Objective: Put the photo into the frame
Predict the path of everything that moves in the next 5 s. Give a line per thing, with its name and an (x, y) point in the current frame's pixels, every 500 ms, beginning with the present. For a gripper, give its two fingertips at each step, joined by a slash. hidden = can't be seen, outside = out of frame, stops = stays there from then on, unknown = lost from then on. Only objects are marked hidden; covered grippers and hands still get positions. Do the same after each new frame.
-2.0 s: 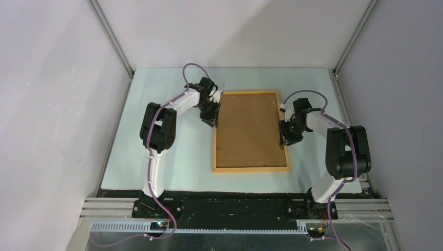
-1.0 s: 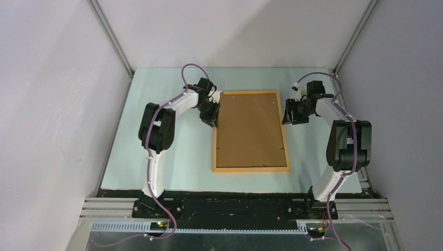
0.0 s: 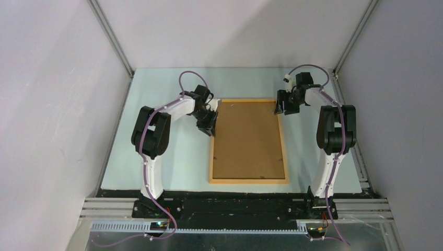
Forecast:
robot's right gripper: (275, 113)/(284, 114) (272, 112)/(281, 112) (272, 112)/(281, 112) (274, 111)/(279, 111) (276, 111)/(279, 111) (276, 113)/(280, 113) (277, 114)/(282, 113) (282, 115)/(289, 115) (279, 125)/(287, 124) (277, 121)/(284, 121) (277, 118)/(282, 118)

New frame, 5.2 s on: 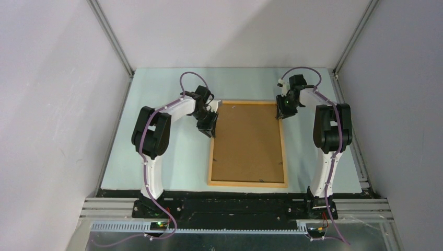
robot's left gripper: (212, 137)/(215, 137) (212, 137)/(215, 137) (212, 137)/(215, 137) (212, 137)/(215, 137) (212, 137)/(215, 137) (208, 133)/(218, 135) (196, 117)/(210, 121) (196, 120)/(207, 123) (198, 122)/(205, 125) (194, 122)/(204, 125) (196, 123)/(201, 124)
robot's right gripper: (278, 118)/(282, 118) (277, 118)/(283, 118) (281, 127)/(288, 127) (279, 134)/(286, 134) (280, 135)/(282, 135) (282, 125)/(284, 124) (277, 117)/(279, 116) (266, 118)/(267, 117) (262, 119)/(263, 118) (262, 121)/(265, 118) (272, 123)/(278, 120)

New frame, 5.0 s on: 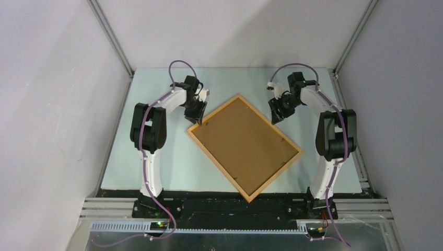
robot's left gripper: (196, 123)/(201, 124) (199, 126)/(201, 126) (193, 135)/(195, 135) (190, 138)/(192, 137) (191, 140)/(193, 139) (190, 146)/(199, 143) (186, 141)/(199, 140) (189, 136)/(202, 138) (193, 136)/(203, 137) stops
robot's right gripper: (273, 123)/(279, 120) (284, 133)/(293, 130) (285, 131)/(295, 128) (290, 132)/(301, 132) (288, 137)/(297, 138) (286, 126)/(294, 127) (287, 125)/(295, 126) (289, 127)/(297, 129) stops

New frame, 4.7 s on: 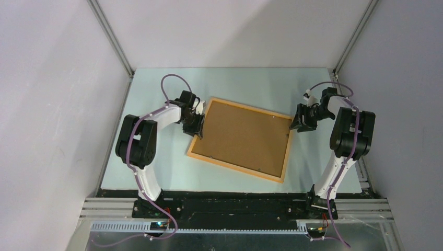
robot's left gripper: (196, 136)/(202, 137) (196, 136)/(200, 137) (196, 136)/(199, 137) (194, 137)/(203, 139) (194, 136)/(206, 139) (195, 139)/(206, 142) (200, 148)/(208, 151) (196, 146)/(206, 150) (195, 138)/(205, 141) (194, 138)/(205, 141) (197, 131)/(205, 133)
robot's right gripper: (290, 128)/(297, 131) (290, 129)/(297, 131) (290, 129)/(297, 131) (290, 129)/(298, 132) (284, 144)/(293, 144) (288, 143)/(290, 144) (290, 133)/(293, 133) (288, 128)/(296, 129) (288, 122)/(295, 123) stops

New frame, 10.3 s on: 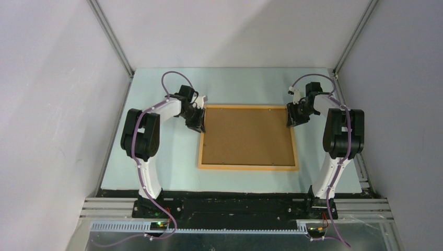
robot's left gripper: (202, 132)/(205, 132) (202, 132)/(205, 132) (202, 132)/(205, 132) (198, 131)/(206, 131) (183, 120)/(199, 122) (170, 117)/(187, 124) (170, 122)/(187, 129) (170, 124)/(187, 132) (170, 124)/(187, 132) (170, 124)/(187, 132) (177, 124)/(192, 136)
robot's right gripper: (288, 126)/(293, 125) (289, 126)/(293, 125) (290, 127)/(297, 126) (292, 117)/(302, 115) (278, 131)/(288, 124) (262, 158)/(268, 145) (256, 171)/(259, 158) (255, 172)/(257, 161) (255, 170)/(256, 163) (256, 168)/(256, 165) (256, 165)/(256, 165)

